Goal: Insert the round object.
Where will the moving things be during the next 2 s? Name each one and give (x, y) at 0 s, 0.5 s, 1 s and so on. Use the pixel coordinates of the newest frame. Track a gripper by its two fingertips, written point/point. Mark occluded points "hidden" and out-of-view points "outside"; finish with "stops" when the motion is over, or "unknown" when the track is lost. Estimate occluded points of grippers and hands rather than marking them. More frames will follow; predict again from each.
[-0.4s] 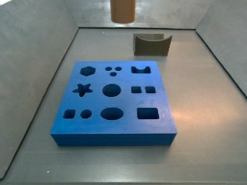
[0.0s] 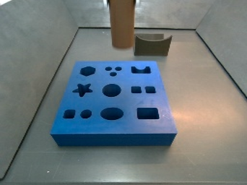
brown cylinder: (122, 22) (113, 48) (106, 67) (109, 72) (113, 81)
robot gripper: (108, 7)/(136, 7) (100, 42)/(125, 42) (94, 64)/(117, 65) (97, 69)/(120, 70) (102, 79)/(124, 80)

